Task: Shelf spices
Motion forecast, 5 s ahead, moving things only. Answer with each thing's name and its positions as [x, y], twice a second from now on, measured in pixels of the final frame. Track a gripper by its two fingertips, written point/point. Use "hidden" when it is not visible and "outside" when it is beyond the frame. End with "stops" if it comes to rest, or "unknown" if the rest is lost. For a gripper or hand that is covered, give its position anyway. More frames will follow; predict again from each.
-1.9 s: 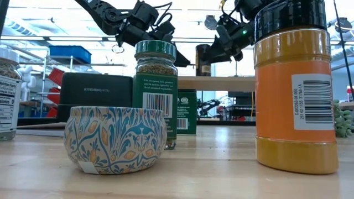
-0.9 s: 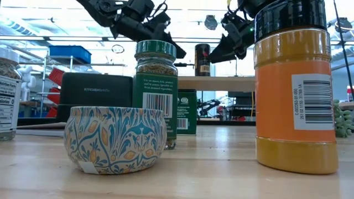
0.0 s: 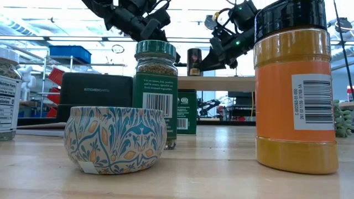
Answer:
robot's left gripper: [179, 61]/[180, 58] [178, 63]/[178, 60] [173, 63]/[171, 59] [149, 71]/[149, 69] [128, 102]/[130, 104] [125, 98]/[127, 101] [136, 86]/[139, 85] [123, 104]/[127, 104] [129, 112]/[141, 111] [121, 112]/[135, 111] [116, 124]/[129, 125]
robot's right gripper: [198, 67]/[201, 69] [193, 69]/[196, 71] [199, 57]/[201, 60] [209, 43]/[209, 47] [212, 39]/[211, 44] [213, 41]/[212, 46] [216, 44]/[215, 49] [219, 39]/[216, 44] [223, 39]/[219, 44] [227, 38]/[222, 44] [229, 37]/[224, 43]

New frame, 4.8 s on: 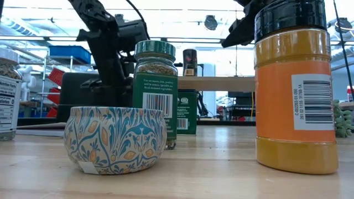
small yellow lid: hidden hidden hidden hidden hidden [165, 39] [185, 2] hidden hidden hidden hidden
robot's left gripper: [119, 114]/[132, 114] [117, 127]/[128, 129] [124, 128]/[125, 128] [136, 118]/[136, 118] [148, 92]/[148, 92] [170, 38]/[170, 38] outside outside outside stops
robot's right gripper: [228, 38]/[222, 44] [231, 37]/[225, 43] [231, 37]/[225, 43] [231, 37]/[225, 43] [231, 37]/[225, 43] [227, 33]/[222, 40] [214, 22]/[209, 31] outside outside outside outside

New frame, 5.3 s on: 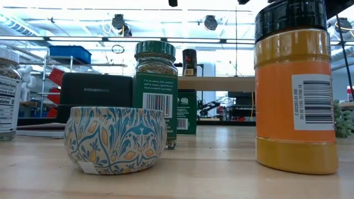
small yellow lid: hidden hidden hidden hidden hidden hidden hidden [193, 12] [191, 31] [190, 36] [190, 41]
robot's left gripper: outside outside outside outside outside outside [187, 25]/[189, 19] [182, 28]/[184, 22] stops
robot's right gripper: outside outside outside outside outside outside outside [185, 14]/[187, 17] [187, 30]/[188, 34] [190, 44]/[190, 48] [190, 45]/[190, 49]

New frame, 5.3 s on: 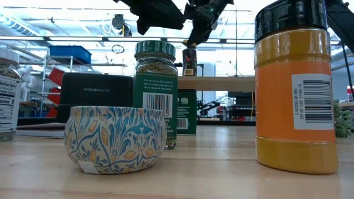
small yellow lid: [189, 44] [187, 46] [188, 43] [191, 39] [198, 32] [205, 26] [209, 26] [211, 27] stops
robot's left gripper: [183, 27]/[185, 22] [183, 28]/[185, 22] [183, 28]/[185, 22] [183, 29]/[185, 24] [177, 44]/[181, 41] [173, 69]/[178, 69] [182, 72]/[186, 71] [189, 71]/[193, 71] [183, 72]/[187, 72] [183, 53]/[186, 52] [170, 49]/[174, 49]
robot's right gripper: [187, 44]/[187, 49] [186, 48]/[186, 52] [186, 47]/[186, 51] [190, 39]/[189, 43] [198, 35]/[197, 39] [206, 26]/[205, 31] [207, 27]/[206, 31] [211, 28]/[210, 33] stops

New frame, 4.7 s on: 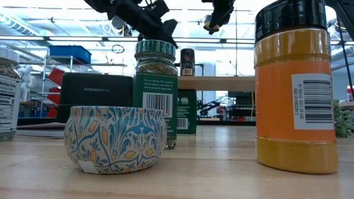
dark spice can: [188, 62] [188, 62] [192, 62] [196, 62] [200, 62] [205, 62] [208, 61] [210, 61] stops
small yellow lid: [212, 27] [212, 27] [211, 27] [211, 27] [214, 29] [215, 29] [215, 30] [214, 32] [213, 35] [211, 38] [213, 44]
robot's left gripper: [174, 48]/[177, 48] [169, 55]/[173, 56] [178, 64]/[182, 65] [187, 70]/[190, 71] [194, 68]/[197, 70] [198, 64]/[202, 65] [203, 69]/[207, 69] [206, 65]/[209, 65] [198, 69]/[201, 69] [195, 65]/[198, 65] [195, 65]/[198, 66]
robot's right gripper: [211, 28]/[210, 33] [211, 28]/[210, 33] [209, 27]/[209, 33] [209, 27]/[209, 33] [212, 29]/[212, 34] [214, 30]/[214, 35] [214, 30]/[215, 35] [214, 30]/[215, 35] [210, 38]/[210, 44] [210, 38]/[210, 44] [212, 45]/[213, 51]

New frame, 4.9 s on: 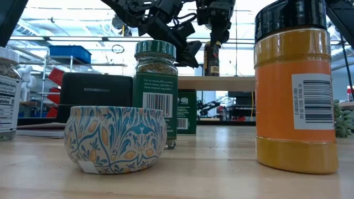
robot's left gripper: [195, 65]/[198, 66] [195, 65]/[198, 65] [196, 62]/[200, 62] [198, 69]/[202, 70] [199, 68]/[203, 68] [199, 68]/[203, 68] [199, 68]/[203, 68] [199, 68]/[203, 68] [201, 70]/[204, 70] stops

